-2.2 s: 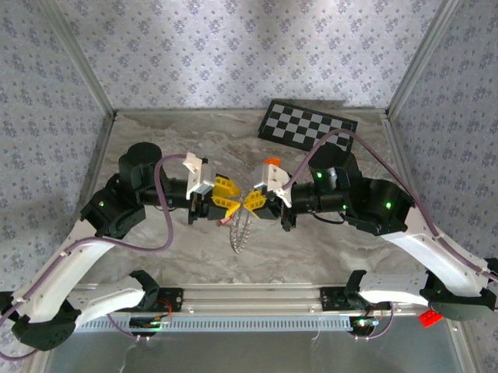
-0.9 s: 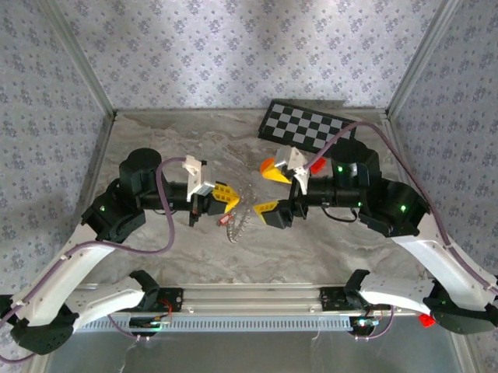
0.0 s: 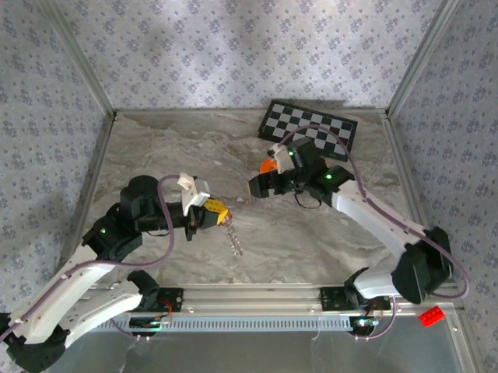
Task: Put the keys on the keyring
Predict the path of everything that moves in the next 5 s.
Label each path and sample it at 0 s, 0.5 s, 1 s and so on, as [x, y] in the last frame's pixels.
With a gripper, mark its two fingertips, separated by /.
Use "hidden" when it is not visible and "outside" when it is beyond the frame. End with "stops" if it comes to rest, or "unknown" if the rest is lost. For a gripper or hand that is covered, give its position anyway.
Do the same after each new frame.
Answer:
large metal keyring with small rings: [232, 229] [216, 213] [211, 217] [203, 219] [205, 217] [209, 214] [206, 212] [203, 211] stops
robot's left gripper: [226, 209]/[226, 209] [208, 200]/[208, 200] [201, 200]/[201, 200] [194, 202]/[194, 202] [195, 201]/[195, 201] [198, 198]/[198, 198] [199, 198]/[199, 198] [197, 197]/[197, 197] [193, 193]/[193, 193] [194, 189]/[194, 189] [194, 188]/[194, 188]
robot's right gripper: [250, 187]/[269, 181] [229, 214]/[245, 209] [212, 216]/[223, 213] [208, 226]/[218, 222] [218, 224]/[228, 222] [250, 230]/[259, 229] [269, 235]/[279, 229] [269, 237]/[275, 225] [265, 240]/[271, 223] [265, 246]/[269, 232] [266, 233]/[268, 229]

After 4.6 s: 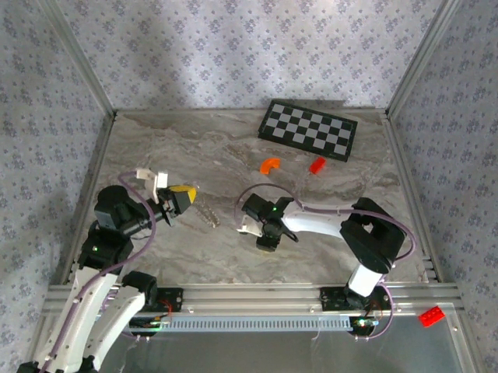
key with red tag: hidden hidden [266, 235] [267, 236] [268, 237] [269, 237] [269, 237] [269, 237] [269, 236] [270, 236] [276, 241]
robot's right gripper: [265, 245]/[268, 233] [267, 230]/[267, 229] [270, 226]/[270, 226] [272, 225]/[273, 225] [273, 233]/[276, 230] [267, 232]/[278, 227] [268, 231]/[275, 226] [269, 234]/[275, 230] [271, 235]/[276, 231] [275, 231]/[275, 231] [271, 236]/[271, 236]

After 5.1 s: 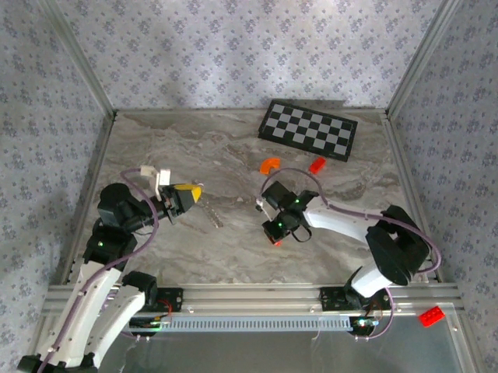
large metal keyring with small rings: [208, 207] [209, 207] [212, 213] [215, 219] [214, 216] [214, 221] [212, 226] [211, 228] [210, 229] [212, 225] [214, 224]
key with red tag: [275, 240] [264, 220] [261, 214] [258, 208] [265, 215] [277, 231] [284, 241] stops
robot's left gripper: [199, 188]/[199, 188] [201, 188]/[201, 188] [213, 201]/[213, 201] [216, 203]/[216, 203] [212, 199]/[212, 199] [210, 202]/[210, 202] [208, 207]/[208, 207] stops
robot's right gripper: [270, 235]/[270, 235] [263, 217]/[263, 217] [255, 200]/[255, 200] [253, 204]/[253, 204] [267, 210]/[268, 210] [280, 231]/[280, 231] [283, 240]/[283, 240] [280, 237]/[280, 236] [278, 238]/[281, 235] [273, 235]/[285, 228] [277, 235]/[289, 234]

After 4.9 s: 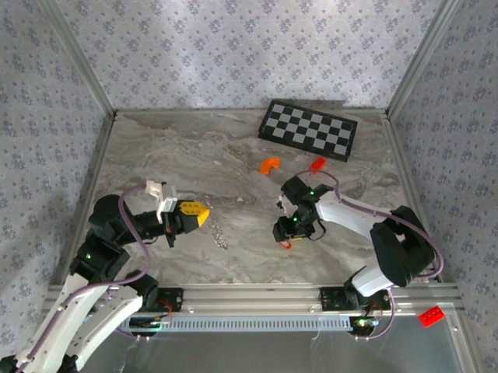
large metal keyring with small rings: [214, 224] [214, 225] [215, 223] [216, 224] [217, 225] [215, 224] [215, 222] [221, 218] [230, 213] [230, 217] [229, 219]
key with red tag: [283, 242] [283, 241] [282, 241] [282, 242] [282, 242] [282, 242] [277, 239] [264, 226] [255, 218] [252, 214] [251, 214]
robot's left gripper: [209, 209]/[209, 209] [210, 209]/[210, 209] [211, 207]/[211, 207] [211, 207]/[211, 207] [212, 207]/[212, 207] [212, 207]/[212, 207] [212, 207]/[212, 207] [218, 198]/[218, 198] [224, 194]/[224, 194] [226, 201]/[226, 201] [228, 199]/[228, 199]
robot's right gripper: [278, 240]/[290, 238] [277, 231]/[287, 231] [279, 235]/[286, 235] [278, 236]/[283, 236] [278, 237]/[281, 237] [278, 238]/[279, 238] [274, 239]/[274, 239] [265, 219]/[265, 219] [256, 208]/[257, 207] [251, 211]/[251, 211] [250, 208]/[250, 208]

